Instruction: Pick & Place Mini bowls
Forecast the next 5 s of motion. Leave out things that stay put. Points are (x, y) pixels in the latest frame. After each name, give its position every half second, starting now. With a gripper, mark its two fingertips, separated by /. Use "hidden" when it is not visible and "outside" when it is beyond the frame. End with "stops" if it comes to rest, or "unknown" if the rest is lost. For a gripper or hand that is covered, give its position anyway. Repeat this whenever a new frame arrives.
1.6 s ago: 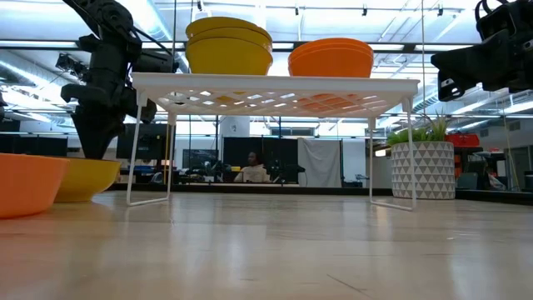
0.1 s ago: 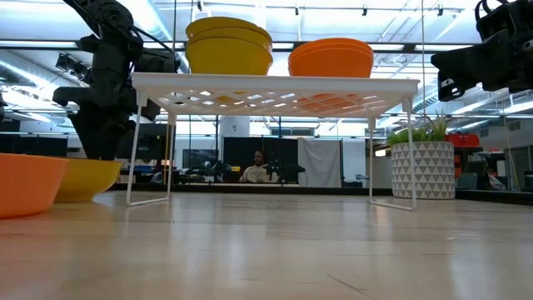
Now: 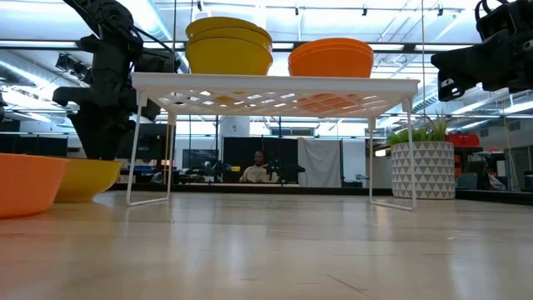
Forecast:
yellow bowl with blue patterned interior: (76, 179) (76, 179) (77, 179) (79, 179) (79, 174) (80, 161) (82, 137) (106, 101) (139, 57) (169, 11) (204, 0)
robot's left gripper: (112, 168)/(99, 165) (114, 173)/(102, 170) (109, 172)/(104, 171) (106, 171)/(105, 170) (97, 165)/(96, 165) (105, 146)/(105, 146) (108, 123)/(108, 123) (122, 90)/(122, 90) (143, 55)/(143, 55) (167, 17)/(167, 16) outside

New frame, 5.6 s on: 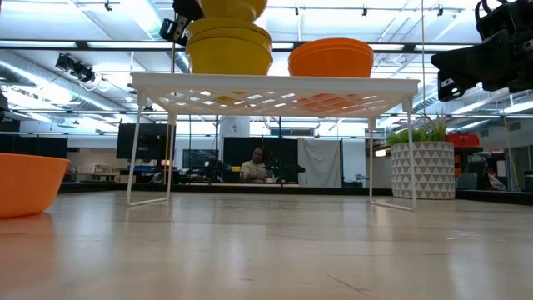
yellow bowl with blue patterned interior: (231, 4) (231, 10) (232, 20) (228, 29) (227, 36) stops
robot's left gripper: (214, 15)/(214, 14) (216, 23)/(216, 23) (214, 44)/(214, 44) (212, 50)/(212, 48) (213, 51)/(215, 47) (212, 57)/(218, 39) (208, 49)/(214, 26) (191, 22)/outside outside (128, 9)/outside (65, 57)/(57, 34)

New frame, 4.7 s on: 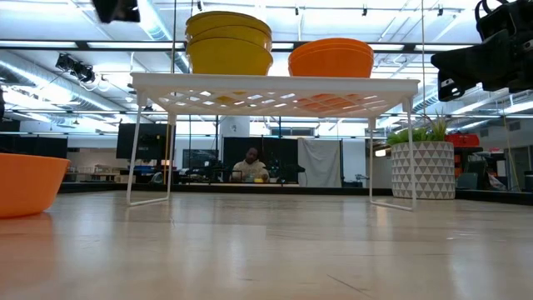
orange bowl: (10, 184) (10, 184) (10, 184) (10, 184) (10, 184) (7, 173) (3, 155) (29, 88) (70, 21) (139, 4) hidden
robot's left gripper: (107, 25)/outside (39, 86)/(30, 68) (15, 123)/(1, 106) outside outside outside outside outside (73, 23)/(73, 23) outside outside

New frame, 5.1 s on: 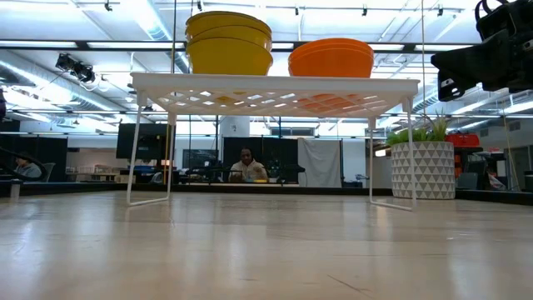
robot's left gripper: outside outside outside (262, 25)/(262, 25) (251, 31)/(251, 31) (246, 31)/(246, 31) (247, 27)/(247, 27) stops
robot's right gripper: (435, 59)/(432, 60) (435, 58)/(432, 60) (435, 59)/(432, 60) (435, 59)/(432, 60) (435, 59)/(432, 60) (433, 60)/(430, 61) (435, 53)/(432, 55) outside outside outside outside

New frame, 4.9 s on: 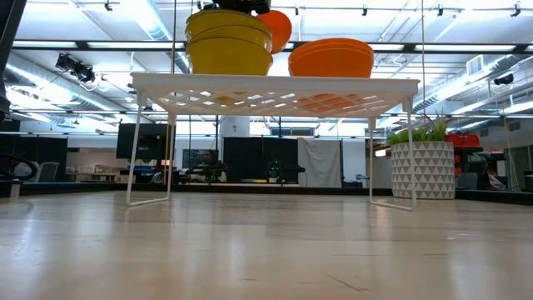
orange bowl: (269, 32) (269, 30) (269, 29) (266, 33) (263, 38) (269, 35) (274, 31) (277, 29) stops
robot's left gripper: (250, 27)/(250, 27) (251, 24)/(251, 24) (250, 24)/(250, 24) (249, 24)/(249, 24) (249, 23)/(249, 23) (252, 20)/(252, 20) (260, 16)/(260, 16) (266, 10)/(266, 10) stops
robot's right gripper: outside outside outside outside outside outside (292, 10)/(307, 19) (289, 18)/(305, 26) (294, 21)/(305, 26) (298, 23)/(305, 26) (301, 24)/(302, 24)

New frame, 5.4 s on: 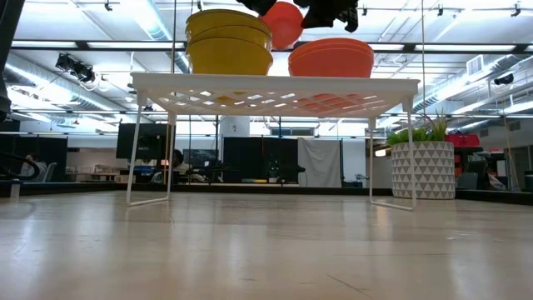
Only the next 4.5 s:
orange bowl: (280, 25) (278, 22) (278, 7) (286, 24) (295, 14) (299, 4) hidden hidden (328, 0) (338, 10)
robot's left gripper: (264, 7)/(265, 8) (257, 1)/(268, 9) outside outside outside outside outside outside outside outside
robot's right gripper: (301, 24)/(301, 24) (300, 23)/(300, 23) (301, 19)/(301, 19) (307, 28)/(307, 28) (317, 22)/(317, 22) (318, 6)/(318, 6) outside outside outside (376, 19)/(376, 19)

